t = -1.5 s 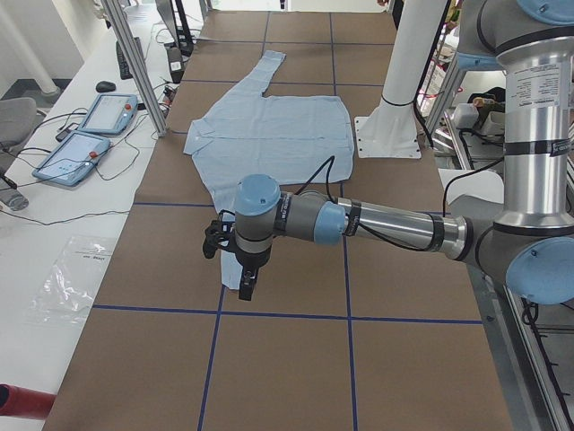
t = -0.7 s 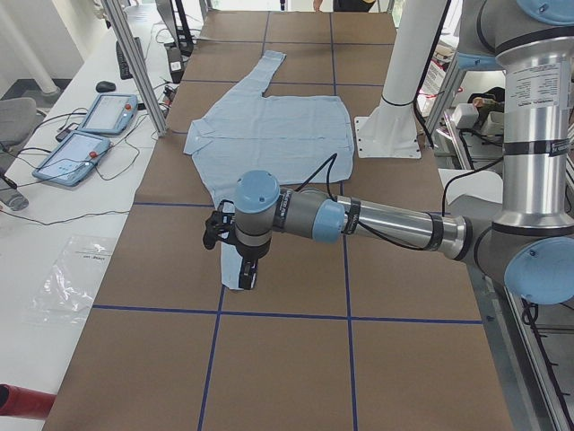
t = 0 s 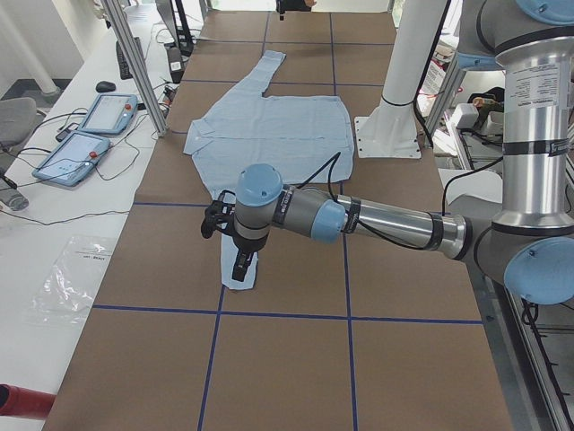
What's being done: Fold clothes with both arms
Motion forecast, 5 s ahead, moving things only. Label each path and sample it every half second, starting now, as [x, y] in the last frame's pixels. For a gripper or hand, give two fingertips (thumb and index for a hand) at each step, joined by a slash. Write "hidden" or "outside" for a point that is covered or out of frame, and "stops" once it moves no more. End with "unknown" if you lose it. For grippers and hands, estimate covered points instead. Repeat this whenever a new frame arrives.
human hand on the right: outside outside outside outside outside [128, 15]/[133, 18] [117, 18]/[121, 22] [106, 21]/[109, 26] [94, 25]/[97, 30] [81, 28]/[82, 34] [69, 31]/[68, 38]
robot's left gripper: [240, 276]/[251, 246] [242, 270]/[253, 240] [242, 268]/[253, 238] stops
robot's right gripper: [282, 21]/[279, 13] [272, 39]/[272, 32] [268, 49]/[268, 42] [267, 51]/[268, 45] [268, 52]/[269, 46] [269, 53]/[270, 48] [268, 54]/[269, 50] [266, 52]/[266, 52] [263, 54]/[263, 54] [261, 79]/[261, 79] [244, 111]/[244, 111]

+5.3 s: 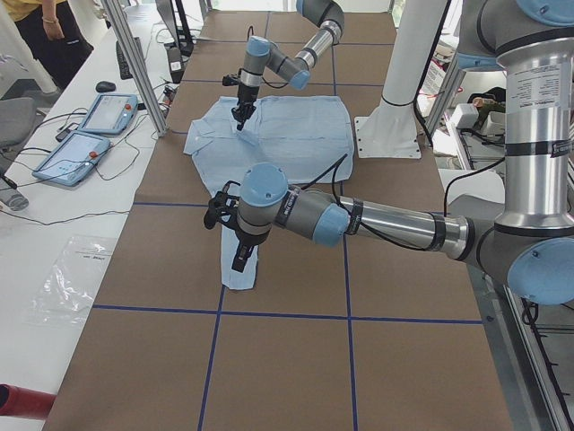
green-handled reacher stick: hidden hidden hidden [80, 96] [89, 108] [98, 120] [102, 126] stops
human hand on the left: outside outside outside [43, 37]/[43, 47] [38, 60]/[38, 69] [33, 83]/[32, 91] [43, 87]/[42, 95] [65, 75]/[64, 83] [78, 58]/[77, 66] [86, 45]/[85, 53] [80, 46]/[81, 54]
human hand on the right: [61, 33]/[58, 40] [69, 32]/[69, 39] [77, 30]/[79, 38] [83, 30]/[86, 38] [80, 36]/[84, 44] [77, 42]/[83, 49] [76, 41]/[80, 47] [75, 33]/[78, 40] outside outside outside
robot's left gripper: [240, 265]/[253, 235] [236, 266]/[250, 237] [225, 287]/[234, 260] [229, 291]/[236, 266] [231, 292]/[237, 270] [231, 289]/[236, 270] [233, 285]/[235, 275] [228, 255]/[228, 254] [230, 189]/[230, 189] [245, 132]/[245, 132] [250, 106]/[250, 105]
robot's right gripper: [240, 129]/[240, 129] [237, 139]/[244, 137] [235, 134]/[248, 131] [236, 123]/[249, 121] [236, 122]/[249, 119] [236, 121]/[249, 119] [237, 120]/[250, 118] [239, 102]/[252, 100] [240, 70]/[250, 67] [249, 54]/[256, 49] [253, 51]/[259, 46]

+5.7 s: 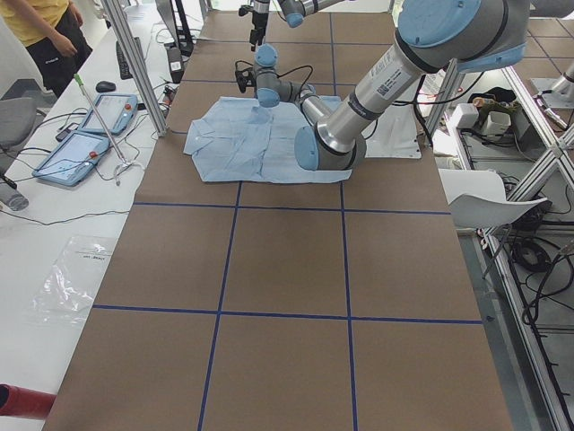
human hand on the right: [77, 19]/[82, 25] [78, 18]/[82, 25] [79, 18]/[84, 25] [88, 26]/[96, 30] [98, 33]/[107, 35] [97, 38]/[107, 40] [95, 42]/[105, 44] [94, 44]/[105, 45] [92, 44]/[104, 45] stops
robot's left gripper: [258, 97]/[256, 92] [265, 100]/[260, 84] [274, 117]/[271, 102] [274, 123]/[271, 108] [274, 123]/[271, 108] [274, 124]/[271, 109] [274, 126]/[271, 112] [279, 131]/[275, 114] [311, 149]/[307, 133] [335, 164]/[329, 147] [344, 175]/[336, 159]
robot's right gripper: [253, 52]/[260, 47] [260, 63]/[267, 58] [292, 83]/[299, 78] [321, 93]/[327, 85] [333, 100]/[339, 90] [335, 103]/[340, 94] [333, 100]/[334, 98] stops

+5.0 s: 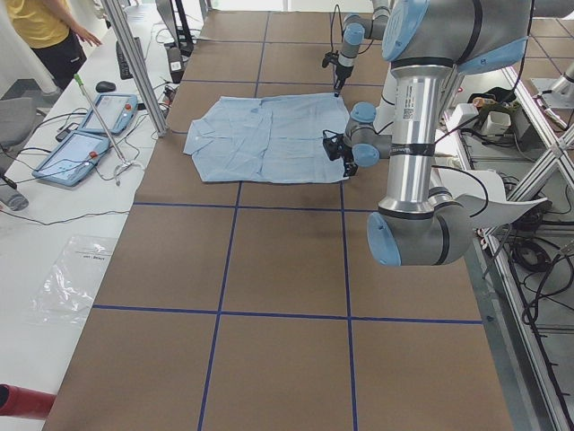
light blue shirt: [272, 140] [272, 140] [272, 140] [272, 140] [270, 138] [269, 136] [263, 136] [253, 138] [247, 139] [244, 139] [242, 139]
human hand on the left: outside outside outside [39, 72]/[41, 82] [36, 77]/[38, 86] [32, 83]/[34, 91] stops
human hand on the right: [88, 43]/[100, 44] [81, 39]/[91, 43] [74, 36]/[81, 41] [74, 31]/[81, 39] [64, 37]/[70, 43] [54, 42]/[59, 48] [52, 42]/[57, 49] [57, 40]/[61, 46] [56, 40]/[61, 46] stops
robot's left gripper: [344, 176]/[336, 159] [346, 179]/[339, 165] [346, 182]/[339, 169] [344, 177]/[342, 174] [351, 164]/[351, 163] [351, 150]/[351, 150] [314, 135]/[314, 134] [282, 140]/[282, 140] [258, 150]/[258, 149] [238, 163]/[238, 163] [223, 173]/[223, 173]
robot's right gripper: [336, 97]/[336, 97] [336, 97]/[337, 97] [337, 97]/[337, 97] [337, 97]/[337, 97] [337, 94]/[337, 94] [335, 79]/[335, 79] [316, 73]/[316, 73] [290, 75]/[291, 75] [271, 75]/[271, 75] [254, 82]/[254, 82] [241, 89]/[241, 89]

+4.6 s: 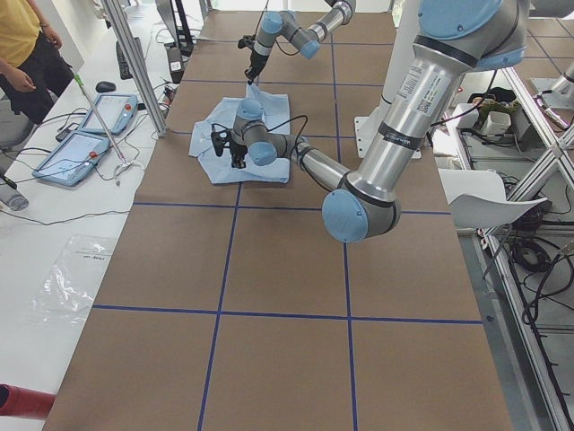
robot's left gripper: [234, 166]/[234, 166] [221, 175]/[221, 175] [217, 179]/[217, 179] [215, 179]/[215, 179] [213, 181]/[212, 180] [211, 184]/[211, 182] [211, 189]/[209, 178] stops
robot's right gripper: [250, 84]/[250, 84] [239, 89]/[239, 89] [233, 91]/[233, 91] [230, 92]/[230, 92] [228, 94]/[228, 94] [225, 95]/[227, 93] [224, 93]/[235, 87] [254, 92]/[264, 87] [264, 98]/[274, 93] [269, 100]/[276, 97] [278, 97]/[278, 97]

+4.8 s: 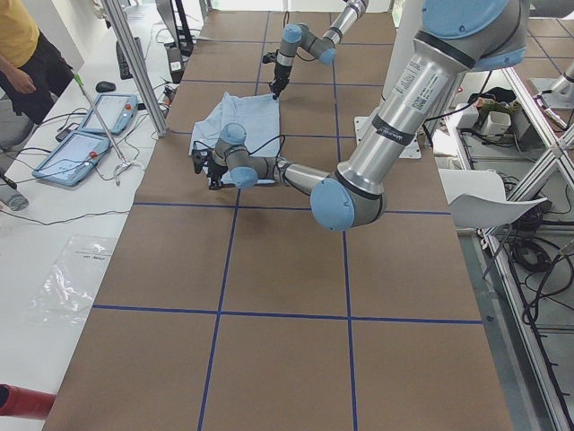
light blue shirt: [239, 139] [248, 133] [273, 123] [305, 116] [314, 116] [314, 116] [314, 116] [308, 119] [294, 125] [280, 132] [273, 136]
robot's left gripper: [211, 189]/[209, 177] [211, 187]/[209, 175] [219, 175]/[217, 163] [243, 162]/[241, 147] [276, 148]/[270, 128] [299, 154]/[290, 139] [303, 157]/[296, 146] [295, 157]/[293, 154] [268, 162]/[268, 162] [220, 158]/[220, 158] [212, 154]/[210, 144]
robot's right gripper: [274, 99]/[276, 99] [283, 92]/[284, 92] [321, 84]/[321, 84] [368, 89]/[368, 89] [365, 90]/[371, 84] [341, 85]/[352, 79] [337, 86]/[348, 80] [336, 87]/[347, 80] [335, 86]/[346, 80] [334, 86]/[345, 81] [322, 90]/[334, 86]

